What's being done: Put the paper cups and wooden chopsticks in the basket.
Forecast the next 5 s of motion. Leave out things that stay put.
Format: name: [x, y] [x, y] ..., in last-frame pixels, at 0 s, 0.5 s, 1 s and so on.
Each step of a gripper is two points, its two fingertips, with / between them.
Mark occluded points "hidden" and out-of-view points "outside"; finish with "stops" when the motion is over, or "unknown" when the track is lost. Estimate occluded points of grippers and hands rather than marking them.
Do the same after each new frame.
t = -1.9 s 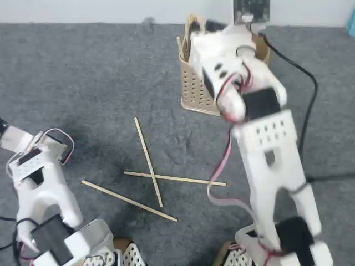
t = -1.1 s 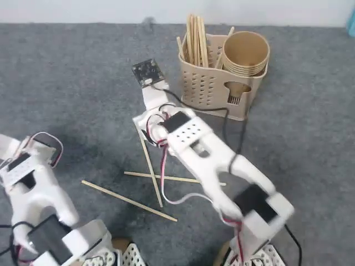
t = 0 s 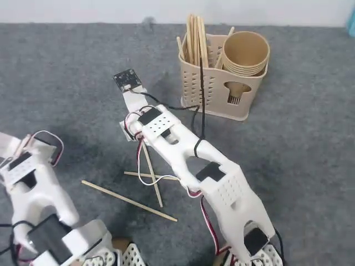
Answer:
wooden chopstick: [149, 162] [154, 162] [161, 168] [180, 178] [196, 175] [190, 136] [205, 62] [205, 40] [206, 31] [211, 42] [216, 54]
right gripper: [134, 126]/[140, 124] [134, 127]/[138, 125] [139, 127]/[143, 126] [151, 127]/[155, 125] [165, 127]/[170, 124] [170, 78]/[176, 76] [224, 9]/[230, 8] [209, 4]/[215, 3] [204, 2]/[210, 2] [213, 8]/[219, 8] [217, 7]/[237, 7]

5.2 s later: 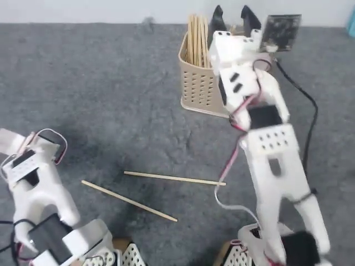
wooden chopstick: [175, 178] [175, 178] [175, 178] [175, 178] [175, 178] hidden hidden [188, 66] [211, 26] [206, 40] [193, 53]
left gripper: [54, 163]/[43, 167] [52, 164]/[41, 169] [38, 175]/[28, 181] [22, 188]/[14, 197] [26, 187]/[17, 196] [33, 182]/[24, 190] [45, 174]/[34, 182] [59, 165]/[47, 173] [71, 155]/[57, 163] [72, 154]/[58, 161] [73, 152]/[59, 160]
right gripper: [219, 6]/[245, 6] [182, 88]/[204, 81] [131, 176]/[140, 161] [126, 180]/[132, 170] [127, 174]/[130, 170] [130, 159]/[133, 155] [157, 106]/[162, 103] [204, 40]/[209, 39] [230, 0]/[236, 0] [211, 8]/[217, 7] [189, 20]/[200, 18]

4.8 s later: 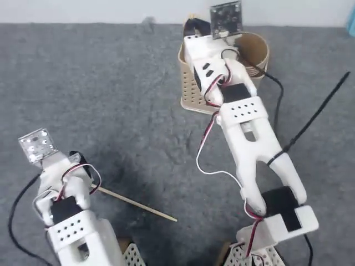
wooden chopstick: [195, 51] [189, 57] stops
wooden chopstick: [129, 201] [129, 201] [129, 201] [129, 201] [129, 201] [130, 200] [132, 198] [136, 193] [138, 192] [138, 192] [132, 196]
left gripper: [73, 152]/[59, 160] [73, 152]/[59, 160] [73, 153]/[59, 161] [85, 165]/[69, 171] [87, 178]/[70, 185] [85, 187]/[72, 191] [92, 184]/[83, 187] [102, 168]/[90, 170] [108, 156]/[93, 159] [105, 160]/[95, 163] [107, 158]/[102, 160]
right gripper: [189, 19]/[194, 18] [188, 21]/[209, 18] [212, 81]/[232, 76] [210, 145]/[224, 139] [210, 169]/[221, 163] [210, 171]/[220, 165] [210, 172]/[220, 166] [210, 172]/[220, 166] [210, 172]/[220, 166] [209, 174]/[220, 168] [208, 175]/[219, 169]

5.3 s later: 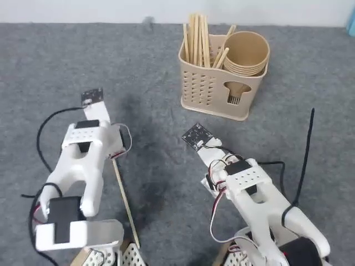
wooden chopstick: [125, 199] [119, 179] [119, 179] [119, 179] [119, 179] [116, 172] [111, 164] [105, 93] [105, 17] [153, 22] [182, 31]
left gripper: [113, 154]/[109, 155] [104, 117]/[100, 119] [99, 98]/[89, 100] [113, 139]/[98, 142] [112, 136]/[100, 139] [107, 126]/[98, 128] [101, 115]/[96, 117] [88, 56]/[84, 57] [82, 0]/[77, 0] [133, 0]/[129, 0] [164, 0]/[160, 0]

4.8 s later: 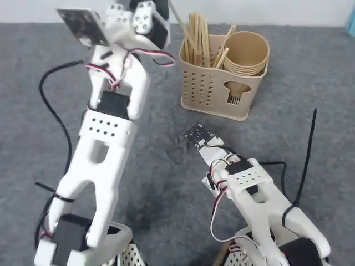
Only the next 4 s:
wooden chopstick: [182, 24] [181, 40] [190, 62] [190, 64] [190, 65] [187, 67] stops
left gripper: [164, 0]/[160, 0] [165, 0]/[159, 0] [176, 0]/[155, 0] [134, 61]/[121, 60] [82, 104]/[78, 104] [91, 124]/[87, 124] [103, 144]/[99, 145] [105, 159]/[101, 160] [106, 167]/[103, 168]
right gripper: [209, 174]/[220, 168] [209, 174]/[220, 168] [209, 174]/[220, 168] [210, 173]/[220, 167] [225, 163]/[232, 160] [249, 161]/[254, 160] [247, 178]/[251, 176] [250, 190]/[254, 189] [250, 190]/[255, 189]

